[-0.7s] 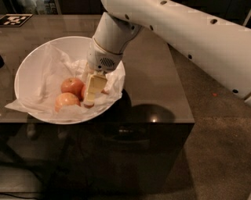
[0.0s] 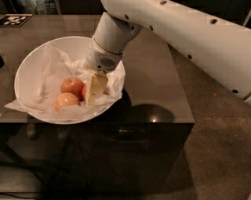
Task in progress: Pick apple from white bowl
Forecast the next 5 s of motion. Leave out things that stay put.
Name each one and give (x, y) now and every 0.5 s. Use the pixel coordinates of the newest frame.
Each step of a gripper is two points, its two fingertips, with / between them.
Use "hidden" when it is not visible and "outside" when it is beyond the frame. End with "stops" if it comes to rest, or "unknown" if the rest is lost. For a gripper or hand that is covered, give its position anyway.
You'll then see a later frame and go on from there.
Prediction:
robot gripper: (90, 105)/(87, 76) (89, 106)/(87, 79) (88, 105)/(87, 83) (88, 104)/(88, 86) (88, 104)/(88, 86) (88, 104)/(88, 86) (88, 104)/(88, 86) (88, 104)/(88, 86) (92, 109)/(88, 76) (90, 110)/(88, 76) (90, 110)/(88, 79)

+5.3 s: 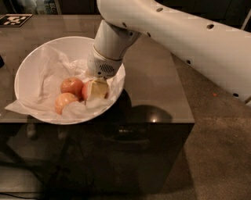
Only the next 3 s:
red apple: (94, 92) (93, 94) (93, 94) (93, 93) (91, 90) (83, 81) (78, 70)
robot gripper: (90, 110)/(88, 81) (89, 107)/(88, 87) (89, 106)/(89, 87) (88, 105)/(88, 86) (86, 100)/(86, 81) (78, 90)/(79, 71) (71, 79)/(73, 59)

